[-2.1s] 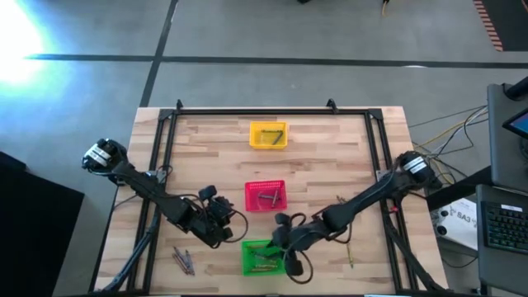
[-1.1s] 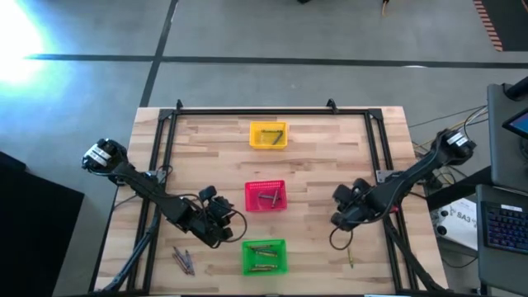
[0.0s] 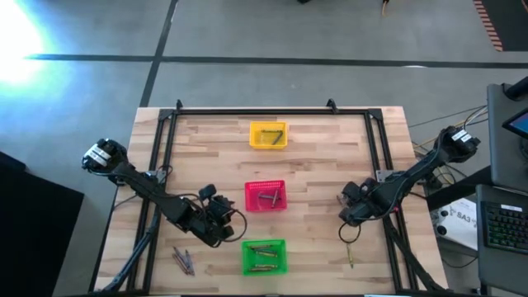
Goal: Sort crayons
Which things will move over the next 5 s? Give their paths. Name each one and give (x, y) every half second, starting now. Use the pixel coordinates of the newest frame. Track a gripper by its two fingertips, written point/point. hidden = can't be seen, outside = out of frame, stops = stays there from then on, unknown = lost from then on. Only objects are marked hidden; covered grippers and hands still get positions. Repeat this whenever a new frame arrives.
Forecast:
pinkish crayon: (342, 202) (311, 199) (281, 196) (268, 202) (266, 209) stops
orange-yellow crayon: hidden hidden (346, 206) (346, 206) (346, 206) hidden hidden hidden (318, 190) (287, 160) hidden
robot's right gripper: (350, 201)/(350, 200) (311, 194)/(311, 194) (277, 191)/(277, 191) (270, 194)/(272, 187) (305, 203)/(309, 196) (335, 202)/(339, 198) (345, 204)/(347, 202) (343, 203)/(345, 201) (320, 189)/(320, 189) (282, 151)/(282, 151) (265, 136)/(266, 134)

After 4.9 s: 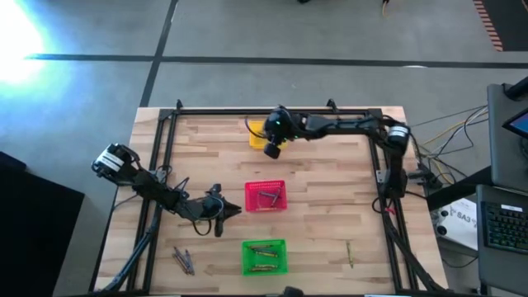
yellow-green crayon: (350, 254) (350, 254) (350, 254) (350, 254) (350, 254) hidden hidden hidden hidden hidden (266, 186)
robot's left gripper: (241, 209)/(241, 211) (239, 209)/(239, 210) (240, 207)/(241, 209) (242, 205)/(243, 207) (242, 202)/(243, 205) (243, 194)/(244, 199) (240, 198)/(242, 202) (240, 198)/(242, 202) (239, 202)/(241, 206) (237, 202)/(239, 206) (229, 189)/(231, 193)
robot's right gripper: (266, 136)/(266, 135) (271, 139)/(274, 133) (311, 177)/(313, 173) (342, 204)/(345, 201) (344, 228)/(348, 224) (350, 245)/(353, 242) (349, 247)/(353, 244) (341, 241)/(341, 241) (296, 185)/(296, 185) (269, 171)/(269, 171) (266, 183)/(265, 178)

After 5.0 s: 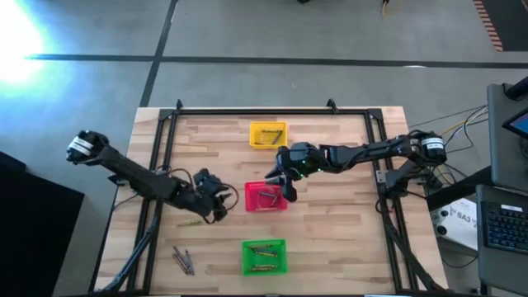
tan crayon: hidden hidden hidden hidden (244, 149) (245, 151) (250, 155) (259, 159) (267, 150) (270, 131) (268, 132)
robot's left gripper: (229, 189)/(231, 193) (214, 200)/(216, 205) (200, 196)/(201, 200) (205, 197)/(205, 197) (233, 167)/(233, 167) (244, 148)/(244, 148) (257, 156)/(257, 156) (263, 159)/(263, 159) (259, 154)/(261, 157) (250, 149)/(254, 155) (238, 170)/(240, 176)
robot's right gripper: (266, 183)/(265, 178) (263, 172)/(263, 161) (264, 164)/(264, 155) (265, 164)/(265, 156) (265, 165)/(265, 159) (257, 165)/(257, 158) (251, 170)/(251, 161) (254, 171)/(254, 165) (259, 155)/(259, 155) (273, 131)/(274, 129) (274, 143)/(278, 136)

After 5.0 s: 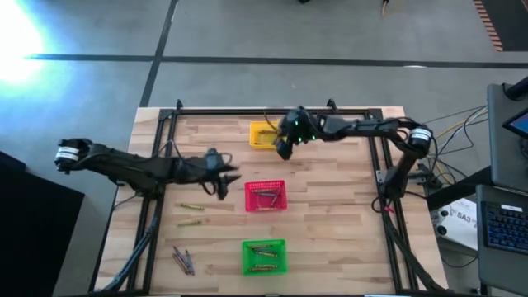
yellow crayon: (192, 207) (192, 207) hidden hidden hidden hidden hidden (232, 178) (238, 177) (243, 179) (255, 162)
robot's left gripper: (238, 170)/(240, 176) (206, 204)/(208, 210) (195, 205)/(197, 211) (187, 201)/(190, 206) (179, 203)/(183, 207) (181, 205)/(183, 207) (202, 194)/(202, 194) (231, 179)/(231, 179) (238, 174)/(238, 174) (243, 176)/(243, 176) (239, 171)/(241, 175)
robot's right gripper: (274, 143)/(278, 136) (277, 156)/(280, 148) (280, 156)/(283, 147) (280, 156)/(283, 148) (281, 157)/(283, 149) (281, 157)/(283, 149) (278, 159)/(281, 151) (261, 177)/(261, 169) (248, 184)/(248, 175) (239, 189)/(239, 183) (251, 167)/(251, 166)

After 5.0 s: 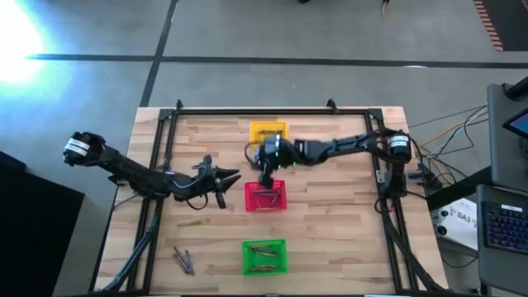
yellow crayon: (255, 162) (264, 144) (269, 133) stops
yellow crayon: (190, 223) (190, 223) (190, 223) hidden hidden hidden hidden hidden hidden hidden (227, 176)
robot's left gripper: (239, 171)/(241, 175) (237, 174)/(239, 178) (232, 188)/(234, 192) (205, 219)/(207, 223) (193, 219)/(196, 225) (181, 213)/(185, 222) (173, 206)/(178, 213) (192, 218)/(193, 221) (194, 219)/(194, 220) (199, 215)/(199, 215) (218, 178)/(218, 178)
robot's right gripper: (251, 167)/(251, 166) (269, 133)/(270, 130) (267, 144)/(271, 136) (259, 156)/(261, 150) (271, 155)/(273, 149) (273, 156)/(275, 150) (272, 157)/(274, 152) (272, 158)/(273, 153) (272, 159)/(273, 153) (271, 159)/(273, 153) (258, 174)/(258, 168)

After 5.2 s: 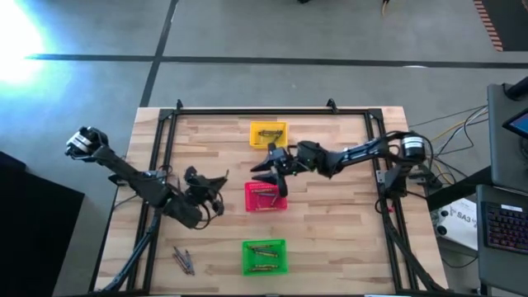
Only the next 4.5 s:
yellow crayon: (227, 176) (241, 181) (244, 181) (246, 181) hidden hidden (261, 137) stops
robot's left gripper: (226, 178)/(226, 178) (240, 183)/(240, 183) (247, 186)/(247, 186) (246, 183)/(248, 187) (244, 182)/(247, 187) (243, 186)/(246, 192) (205, 227)/(207, 233) (194, 254)/(197, 259) (188, 259)/(192, 262) (186, 256)/(190, 260)
robot's right gripper: (252, 177)/(251, 171) (244, 185)/(242, 177) (243, 183)/(242, 177) (247, 165)/(247, 165) (260, 132)/(261, 130) (267, 144)/(268, 142) (278, 176)/(278, 174) (283, 191)/(284, 188) (286, 207)/(286, 205) (288, 209)/(288, 206)

